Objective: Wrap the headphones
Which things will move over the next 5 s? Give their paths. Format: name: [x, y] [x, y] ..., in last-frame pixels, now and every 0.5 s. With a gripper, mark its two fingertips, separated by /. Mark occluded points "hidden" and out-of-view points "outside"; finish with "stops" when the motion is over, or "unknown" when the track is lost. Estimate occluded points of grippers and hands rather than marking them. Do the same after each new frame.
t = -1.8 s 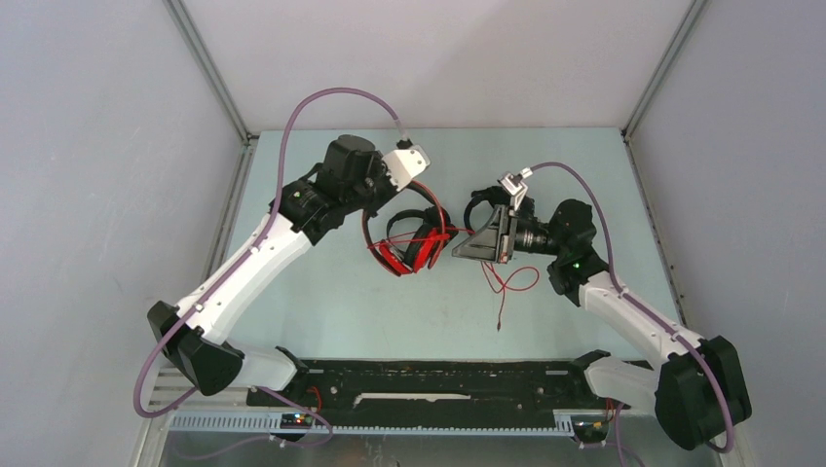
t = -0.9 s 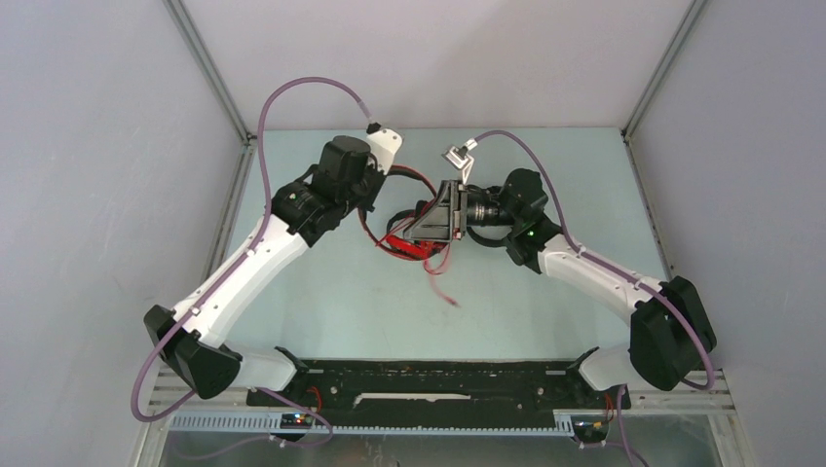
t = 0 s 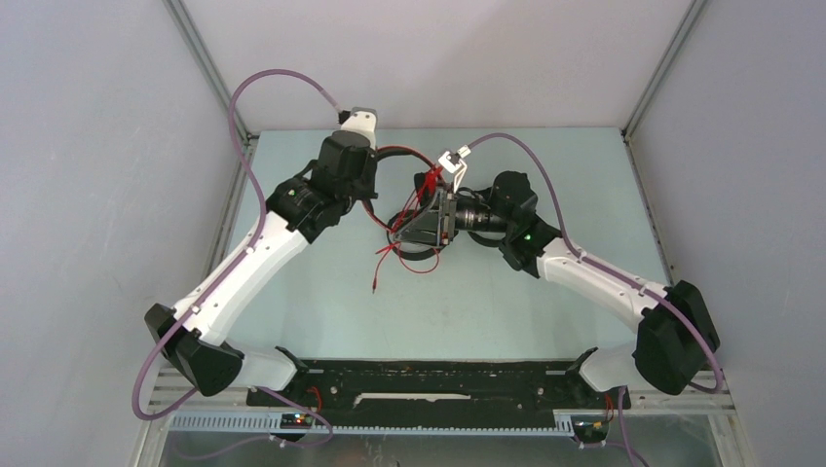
red headphones with cable: [404, 194] [406, 171] [410, 165] [412, 155] [407, 143] [391, 127] [375, 111] [374, 117] [390, 149] [402, 171] [400, 166]
robot's left gripper: [366, 174]/[366, 174] [368, 161]/[368, 161] [373, 157]/[373, 157] [372, 149]/[372, 149] [362, 138]/[362, 138] [352, 131]/[352, 131] [341, 121]/[341, 121] [345, 121]/[345, 121] [360, 154]/[360, 154] [378, 160]/[378, 160] [374, 155]/[374, 155]
robot's right gripper: [393, 236]/[395, 230] [396, 240]/[398, 234] [401, 243]/[404, 237] [411, 250]/[413, 248] [421, 258]/[421, 258] [428, 264]/[428, 264] [450, 256]/[450, 256] [456, 252]/[456, 252] [480, 227]/[480, 227] [491, 221]/[491, 221] [500, 219]/[500, 219]

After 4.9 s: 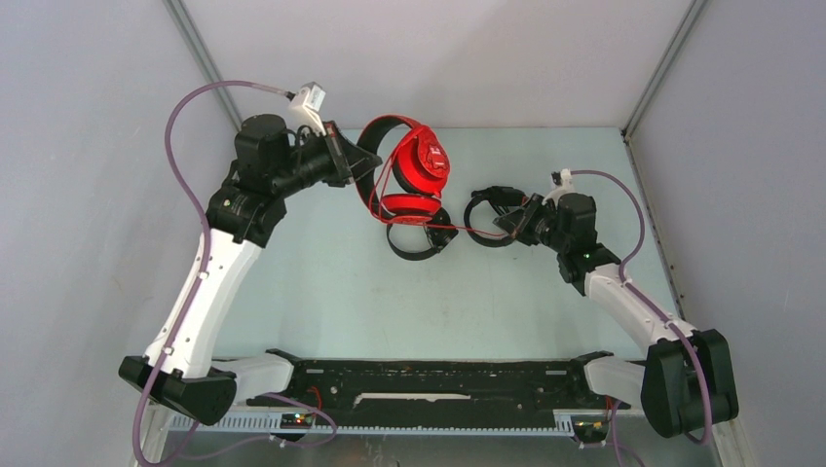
red headphones with cable: [403, 170] [393, 152] [377, 134] [398, 168] [410, 230] [407, 239] [407, 234] [407, 224] [411, 203] [411, 182] [410, 161]
robot's left gripper: [379, 159]/[379, 159] [361, 147]/[361, 147] [336, 132]/[336, 132] [369, 146]/[369, 146] [384, 193]/[384, 193] [382, 206]/[382, 206] [376, 210]/[376, 210] [375, 201]/[375, 201] [379, 188]/[379, 188] [373, 175]/[373, 175] [369, 153]/[369, 153]
robot's right gripper: [496, 220]/[496, 220] [500, 220]/[500, 220] [500, 221]/[500, 221] [497, 217]/[497, 217] [507, 176]/[507, 176] [505, 161]/[505, 161] [470, 160]/[470, 160] [430, 187]/[430, 187] [395, 228]/[396, 226] [397, 260]/[398, 252] [413, 266]/[416, 251]

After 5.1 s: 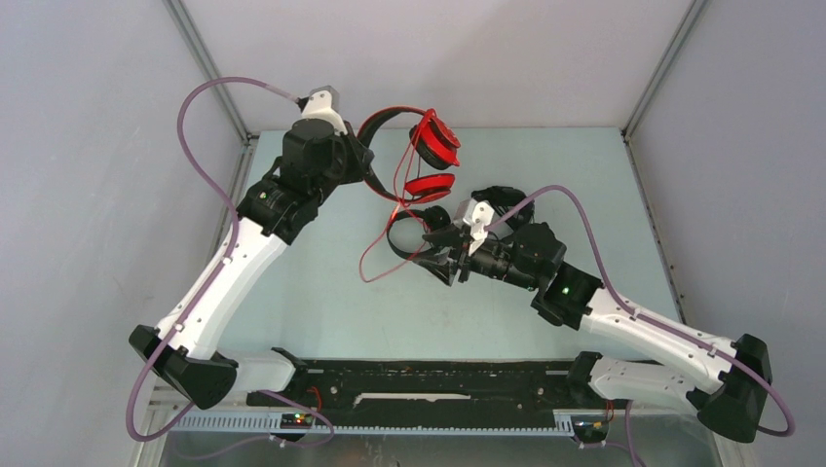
red headphones with cable: [409, 155] [411, 154] [415, 151] [417, 147] [418, 139] [414, 132] [398, 122] [393, 132] [407, 179] [415, 216] [419, 224]
robot's left gripper: [369, 153]/[369, 153] [373, 154]/[373, 154] [376, 151]/[376, 151] [382, 147]/[382, 147] [382, 135]/[382, 135] [382, 133]/[382, 133] [348, 118]/[348, 118] [355, 128]/[355, 128] [378, 168]/[378, 168] [399, 194]/[399, 194] [393, 191]/[393, 191]
robot's right gripper: [413, 256]/[421, 237] [418, 247]/[436, 221] [414, 255]/[431, 226] [406, 257]/[422, 228] [407, 270]/[415, 252] [402, 268]/[405, 261] [426, 264]/[426, 264] [452, 241]/[452, 241] [481, 202]/[481, 202] [477, 199]/[477, 199] [471, 204]/[471, 204]

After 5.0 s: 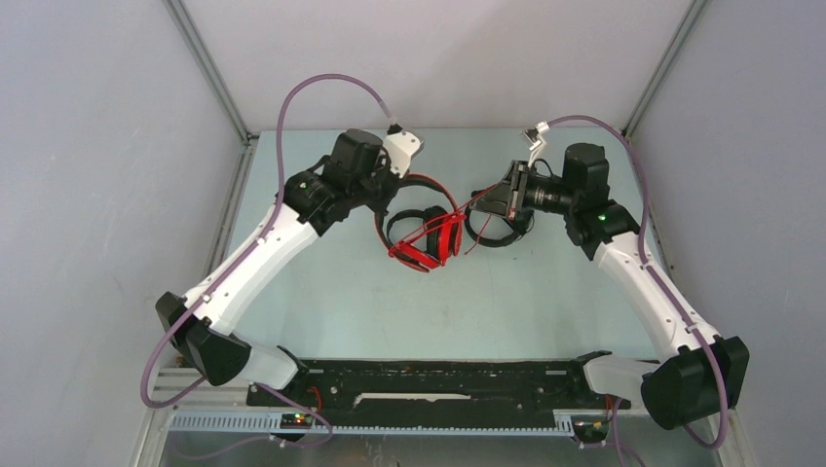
red headphones with cable: [419, 224] [411, 209] [411, 193] [413, 181] [421, 173] [429, 165] [437, 158] [441, 155] [443, 154] [445, 162] [448, 183]
robot's left gripper: [393, 191]/[393, 191] [379, 178]/[379, 178] [374, 172]/[374, 172] [377, 166]/[377, 166] [384, 163]/[384, 163] [388, 159]/[388, 159] [400, 160]/[400, 160] [404, 155]/[404, 155] [408, 156]/[408, 156] [412, 156]/[412, 156] [432, 161]/[432, 161]
robot's right gripper: [471, 204]/[471, 204] [441, 210]/[441, 210] [415, 211]/[416, 211] [406, 222]/[408, 221] [411, 226]/[415, 223] [413, 233]/[418, 226] [419, 241]/[425, 232] [427, 254]/[432, 245] [428, 260]/[433, 250] [430, 251]/[430, 251] [446, 236]/[446, 236]

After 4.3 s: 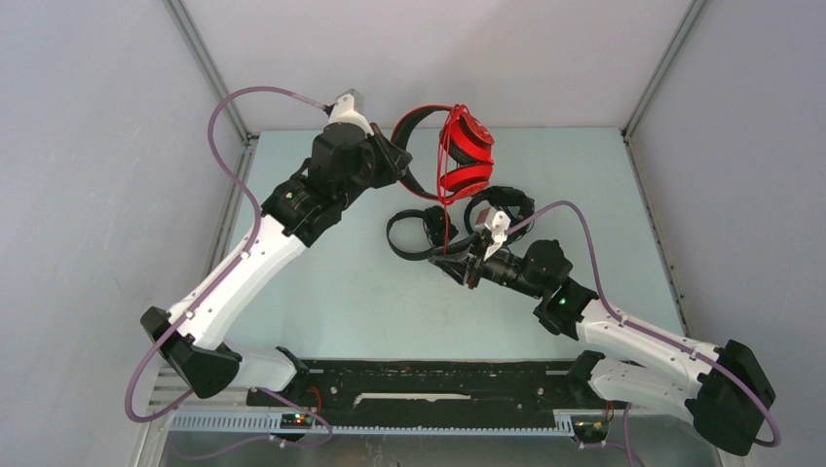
red headphones with cable: [444, 154] [447, 175] [449, 194] [423, 251] [413, 271] [403, 292] [404, 291] [406, 289] [409, 288] [414, 290] [419, 292]
robot's left gripper: [408, 156]/[408, 156] [417, 158]/[417, 158] [435, 171]/[435, 171] [425, 204]/[425, 204] [411, 228]/[411, 228] [386, 254]/[389, 264] [384, 242]/[392, 263] [376, 228]/[392, 251] [370, 240]/[393, 250] [372, 247]/[394, 255] [376, 246]/[398, 254]
robot's right gripper: [429, 257]/[431, 252] [435, 244]/[435, 244] [448, 242]/[448, 242] [441, 264]/[441, 264] [423, 285]/[423, 285] [419, 305]/[419, 305] [420, 306]/[420, 306] [421, 306]/[421, 306] [429, 303]/[431, 301] [440, 305]/[442, 303] [456, 300]/[464, 296]

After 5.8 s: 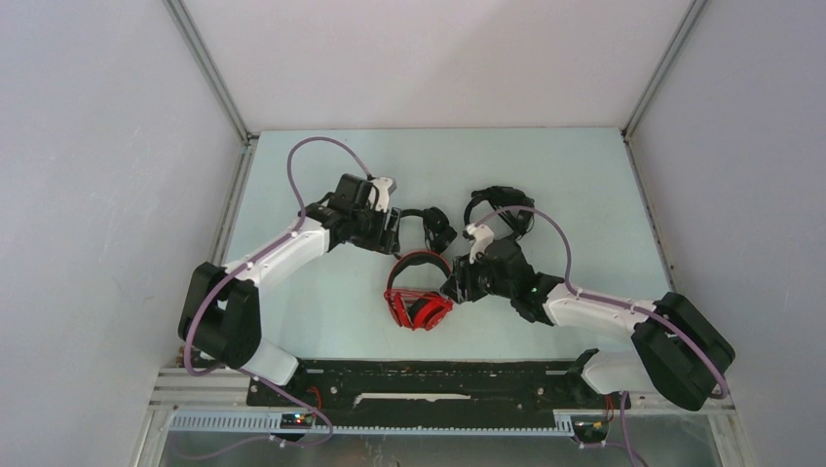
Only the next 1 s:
red headphones with cable: [419, 292] [399, 303] [398, 304]
robot's left gripper: [376, 243]/[398, 249] [368, 232]/[391, 238] [340, 176]/[377, 183]
robot's right gripper: [442, 288]/[454, 283] [421, 308]/[432, 303] [455, 257]/[484, 237]

